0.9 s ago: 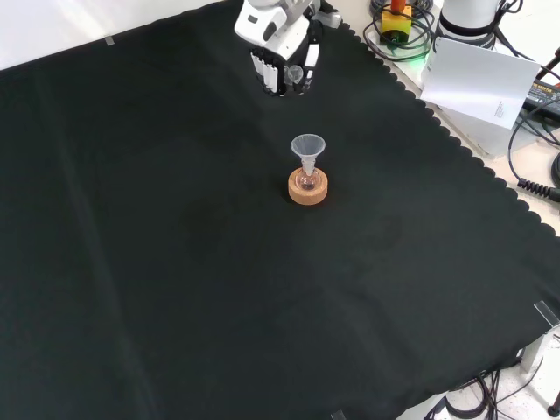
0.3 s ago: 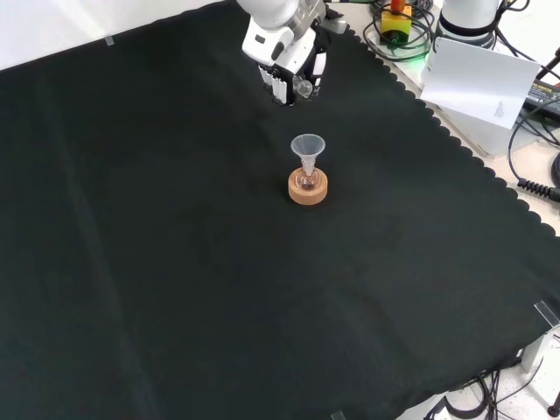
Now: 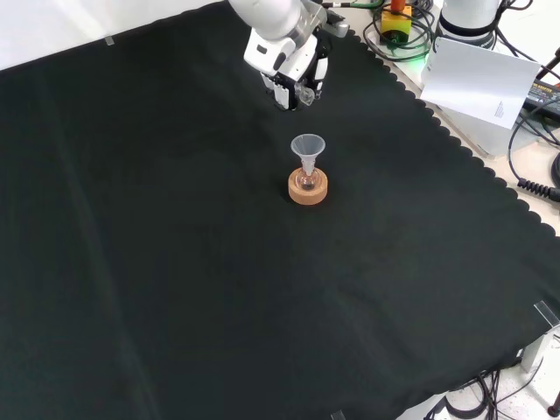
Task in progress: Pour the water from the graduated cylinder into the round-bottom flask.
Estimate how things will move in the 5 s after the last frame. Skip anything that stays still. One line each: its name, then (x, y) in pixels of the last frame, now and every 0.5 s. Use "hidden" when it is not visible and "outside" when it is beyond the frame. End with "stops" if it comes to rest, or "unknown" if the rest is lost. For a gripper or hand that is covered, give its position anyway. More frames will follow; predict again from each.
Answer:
clear graduated cylinder: (297, 87) (298, 94) (297, 98) stops

